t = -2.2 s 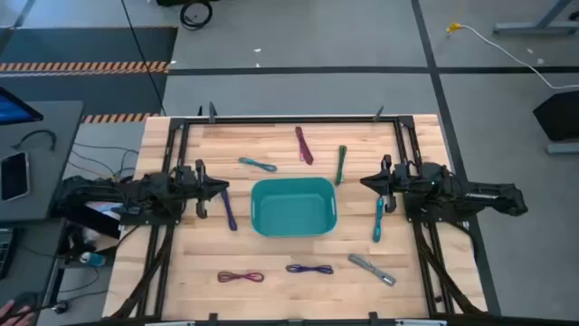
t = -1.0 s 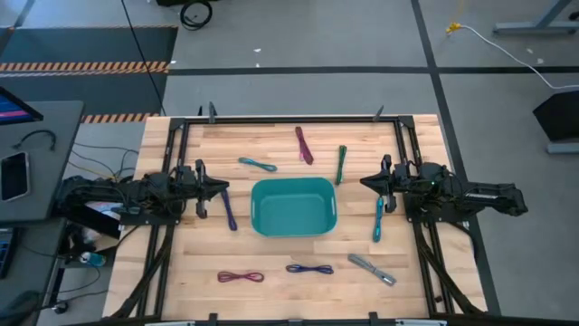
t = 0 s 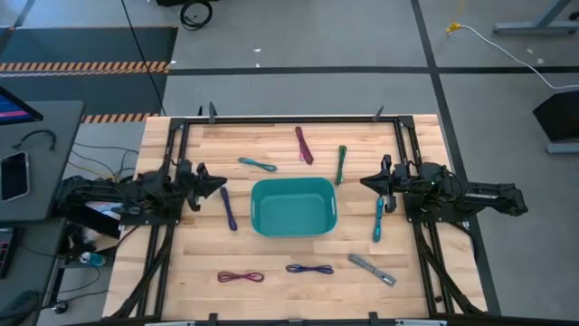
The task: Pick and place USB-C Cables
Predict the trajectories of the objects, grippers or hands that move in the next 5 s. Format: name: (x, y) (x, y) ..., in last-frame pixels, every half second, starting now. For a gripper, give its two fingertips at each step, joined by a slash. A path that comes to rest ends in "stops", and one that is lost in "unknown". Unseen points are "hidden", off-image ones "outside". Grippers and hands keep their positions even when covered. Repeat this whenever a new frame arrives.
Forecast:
robot's left gripper: (226, 178)/(226, 179) (214, 160)/(213, 160) (205, 154)/(204, 156) stops
robot's right gripper: (360, 181)/(360, 179) (383, 158)/(383, 157) (414, 144)/(412, 140) (381, 139)/(383, 132) (387, 167)/(393, 161) (369, 166)/(374, 159) (377, 171)/(383, 165) (391, 193)/(398, 189) (402, 213)/(410, 210) (400, 219)/(410, 218) (384, 221)/(395, 220)

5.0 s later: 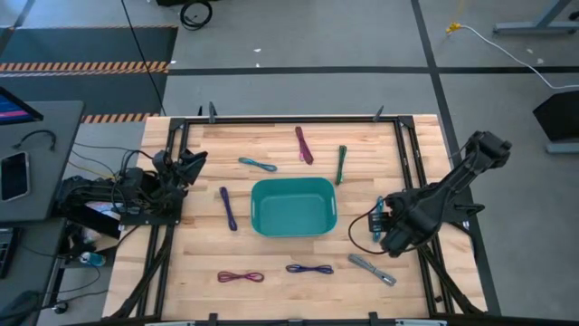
turquoise coiled cable: (378, 219) (378, 219) (379, 219) (376, 220) (374, 215) (353, 180) (303, 163) (290, 181) (289, 205) stops
robot's right gripper: (384, 221)/(395, 220) (373, 227)/(387, 227) (366, 231)/(380, 232) (371, 234)/(380, 234) (377, 233)/(378, 233) (361, 193)/(362, 192) (309, 177)/(309, 176) (300, 194)/(300, 193) (307, 206)/(307, 205) (307, 204)/(307, 203) (304, 201)/(303, 200)

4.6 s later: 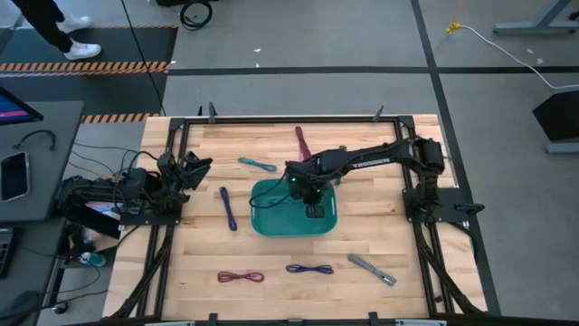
robot's left gripper: (212, 160)/(210, 166) (212, 160)/(210, 167) (212, 160)/(210, 167) (212, 160)/(210, 167) (214, 161)/(212, 167) (211, 156)/(209, 165) (218, 180)/(222, 188) (206, 199)/(215, 202) (209, 211)/(219, 211) (234, 246)/(240, 253) (224, 264)/(227, 272)
robot's right gripper: (306, 203)/(306, 202) (303, 202)/(303, 201) (306, 207)/(305, 205) (305, 207)/(305, 201) (293, 197)/(293, 191) (315, 159)/(314, 152) (326, 151)/(325, 143) (327, 156)/(326, 149) (331, 164)/(329, 156) stops

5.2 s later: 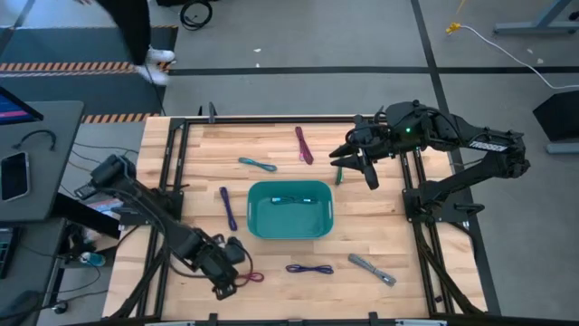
magenta coiled cable: (241, 276) (241, 276) (241, 276) (241, 275) (241, 273) (246, 272) (257, 230) (265, 204) (271, 187) (284, 192) (289, 206)
robot's left gripper: (231, 270)/(234, 281) (231, 273)/(230, 287) (237, 270)/(237, 283) (238, 268)/(239, 282) (240, 271)/(240, 279) (244, 275)/(244, 276) (258, 230)/(258, 231) (266, 204)/(267, 205) (270, 185)/(270, 186) (289, 191)/(289, 192) (291, 208)/(291, 209)
robot's right gripper: (331, 164)/(330, 157) (331, 163)/(330, 156) (331, 163)/(330, 156) (331, 163)/(330, 156) (330, 163)/(330, 156) (330, 161)/(329, 154) (329, 161)/(328, 153) (353, 121)/(353, 121) (397, 107)/(397, 107) stops

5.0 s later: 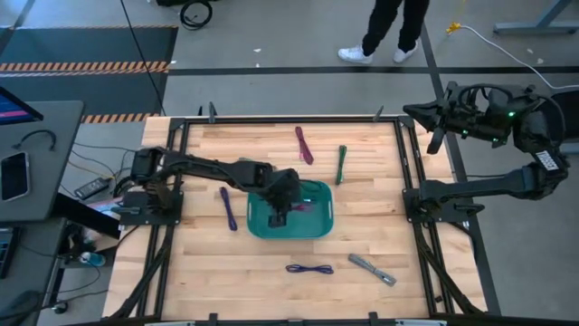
robot's left gripper: (291, 208)/(291, 209) (290, 210)/(290, 211) (291, 211)/(291, 212) (291, 211)/(290, 212) (287, 211)/(287, 212) (286, 211)/(286, 212) (286, 211)/(286, 212) (286, 211)/(286, 212) (288, 208)/(288, 214) (295, 195)/(295, 199) (280, 145)/(281, 149)

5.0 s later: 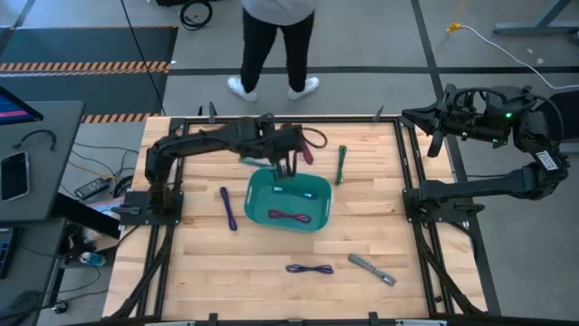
robot's left gripper: (280, 145)/(281, 149) (253, 152)/(256, 159) (228, 132)/(234, 139) (222, 129)/(228, 135) stops
robot's right gripper: (400, 113)/(400, 113) (394, 122)/(395, 119) (378, 163)/(379, 161) (373, 208)/(374, 205) (369, 251)/(375, 242) (360, 285)/(368, 274) (373, 277)/(380, 266) (370, 267)/(379, 259) (365, 268)/(375, 261) (363, 272)/(372, 265) (367, 274)/(376, 268)

